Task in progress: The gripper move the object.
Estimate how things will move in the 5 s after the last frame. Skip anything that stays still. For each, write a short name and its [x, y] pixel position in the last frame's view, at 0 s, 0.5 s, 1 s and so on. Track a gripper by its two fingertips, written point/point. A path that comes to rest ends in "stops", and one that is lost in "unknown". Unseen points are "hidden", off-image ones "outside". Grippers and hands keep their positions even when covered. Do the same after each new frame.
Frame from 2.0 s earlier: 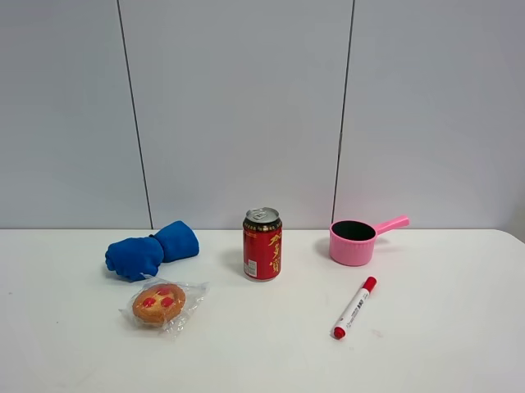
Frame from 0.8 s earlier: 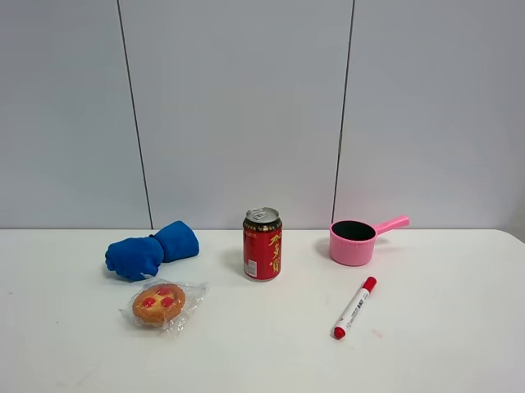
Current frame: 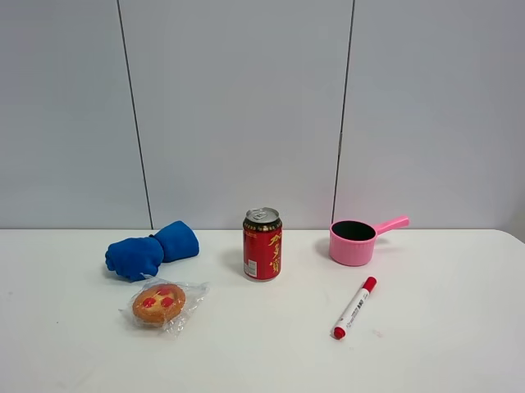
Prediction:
plastic-wrapped pastry with red toppings: [159, 304] [159, 304] [159, 304] [159, 304] [159, 304] [159, 304] [154, 305] [153, 309] [157, 228] [241, 100] [311, 116]
black robot gripper: outside outside [7, 130]/[69, 138] [61, 193]/[120, 206] [115, 256]/[170, 275] [139, 290]/[192, 312] [141, 299]/[193, 322] [150, 306]/[179, 320] [158, 226]/[182, 236] [240, 95]/[264, 105] [309, 110]/[331, 117]

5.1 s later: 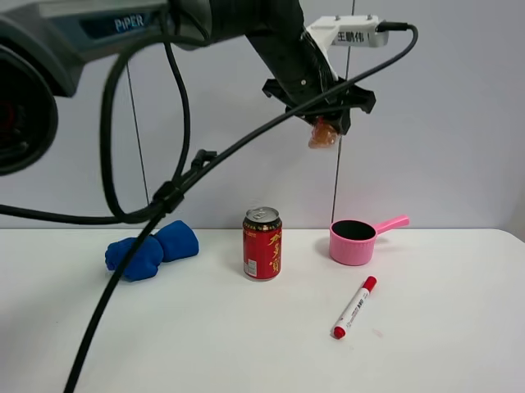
plastic-wrapped pastry with red toppings: [324, 133] [348, 164] [359, 191] [355, 212] [352, 223] stops
black robot gripper: [322, 128]/[343, 134] [344, 157]/[363, 162] [353, 184]/[370, 189] [348, 206]/[363, 212] [342, 215]/[363, 224] [338, 214]/[369, 227] [303, 149]/[335, 174] [166, 82]/[212, 104] [68, 37]/[123, 56] outside outside

